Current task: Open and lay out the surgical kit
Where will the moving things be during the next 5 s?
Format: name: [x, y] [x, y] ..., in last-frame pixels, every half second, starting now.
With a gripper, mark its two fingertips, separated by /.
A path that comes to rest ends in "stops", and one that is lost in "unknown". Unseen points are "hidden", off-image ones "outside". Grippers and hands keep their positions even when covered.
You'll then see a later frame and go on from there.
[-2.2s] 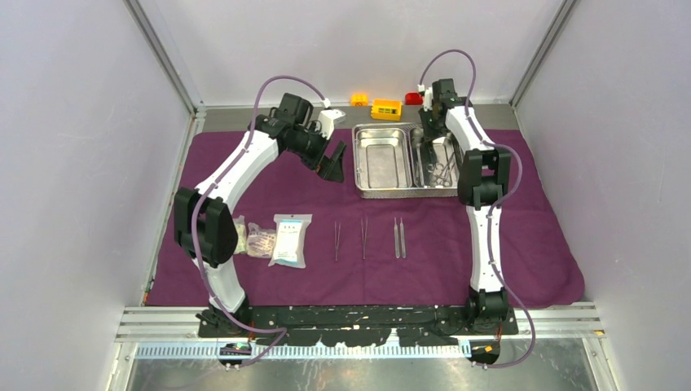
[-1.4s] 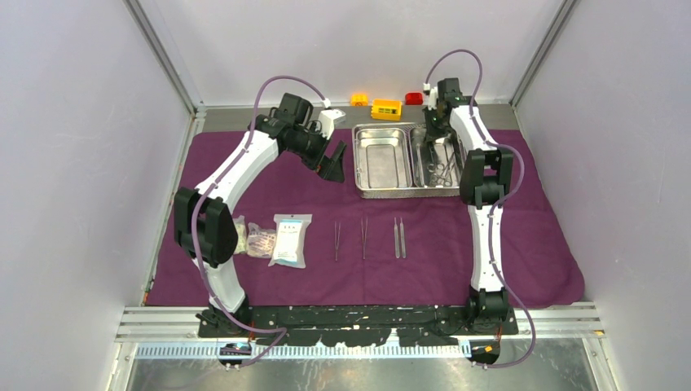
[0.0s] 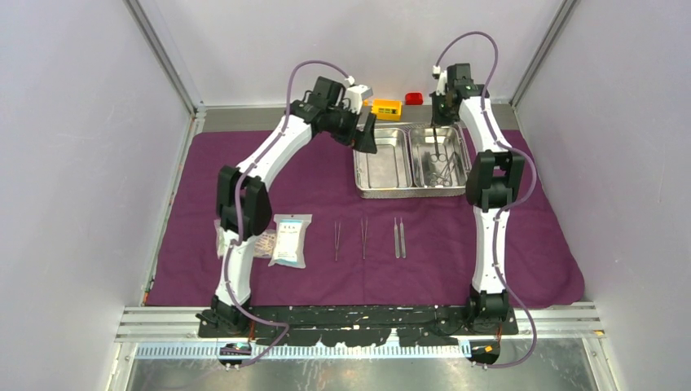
dark steel surgical scissors: [436, 145] [433, 137] [429, 145] [434, 165] [436, 210] [434, 234] [432, 238] stops
robot's left gripper: [358, 142]/[377, 151] [391, 135]/[408, 138] [408, 141]/[423, 140] [397, 152]/[412, 153] [369, 159]/[386, 168] [354, 165]/[373, 177] stops
robot's right gripper: [433, 126]/[434, 126] [432, 116]/[433, 116] [428, 117]/[429, 117] [432, 139]/[433, 139] [434, 191]/[435, 191] [431, 209]/[432, 209] [429, 215]/[430, 215] [429, 217]/[430, 217] [429, 219]/[430, 219] [429, 219]/[430, 219] [424, 217]/[436, 217]

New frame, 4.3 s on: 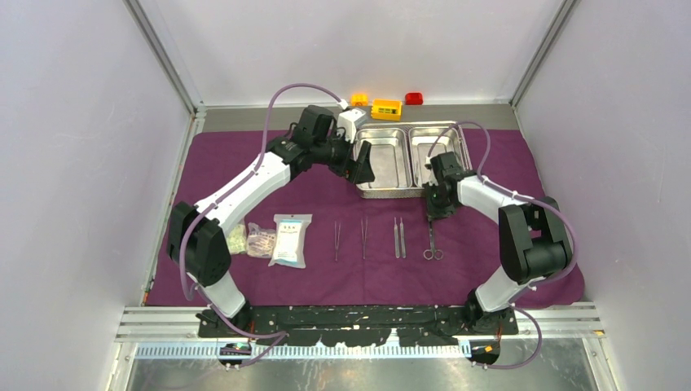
robot's right gripper: [429, 219]/[430, 219] [426, 219]/[433, 219] [423, 194]/[441, 193] [430, 146]/[448, 145] [441, 155]/[455, 156] [441, 160]/[452, 160] [443, 160]/[446, 160] [443, 158]/[445, 158] [442, 154]/[442, 154] [440, 150]/[441, 150] [434, 155]/[440, 155]

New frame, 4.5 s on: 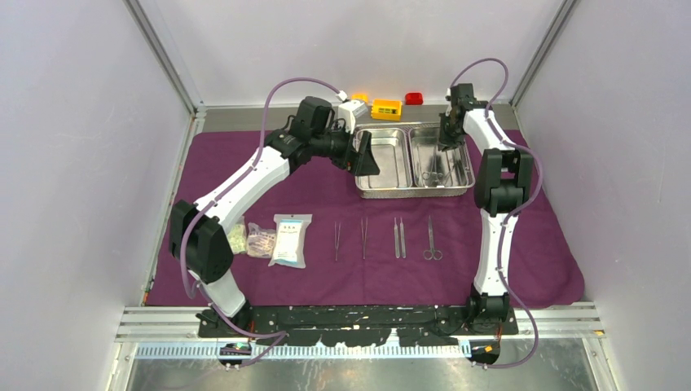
robot's left gripper: [362, 161]/[379, 170] [362, 161]/[379, 171] [362, 161]/[380, 171] [363, 161]/[380, 171] [363, 161]/[380, 171] [363, 162]/[380, 171] [363, 162]/[380, 172] [363, 162]/[380, 172] [368, 160]/[385, 168] [388, 151]/[404, 155] [400, 152]/[416, 155]
robot's right gripper: [439, 150]/[442, 150] [433, 155]/[439, 156] [434, 153]/[435, 153] [434, 146]/[435, 146] [432, 144]/[436, 144] [432, 141]/[437, 141] [433, 140]/[436, 140] [435, 140]/[435, 140] [436, 141]/[437, 141] [438, 140]/[439, 140] [439, 136]/[439, 136]

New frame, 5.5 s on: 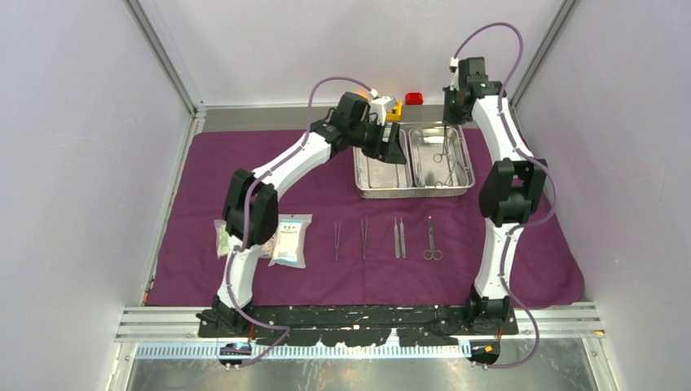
silver ring-handled clamp: [444, 147] [447, 178] [451, 208] [454, 239] stops
robot's left gripper: [390, 155]/[405, 161] [374, 151]/[391, 161] [360, 164]/[378, 176] stops
robot's right gripper: [445, 124]/[446, 124] [456, 161]/[457, 161] [453, 209]/[454, 209] [449, 216]/[450, 216] stops

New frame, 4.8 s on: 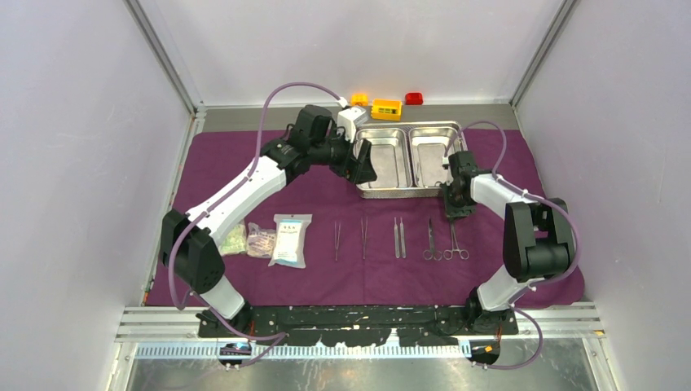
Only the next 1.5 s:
robot's right gripper: [451, 219]/[451, 219] [451, 219]/[452, 219] [448, 218]/[456, 218] [450, 168]/[462, 168]

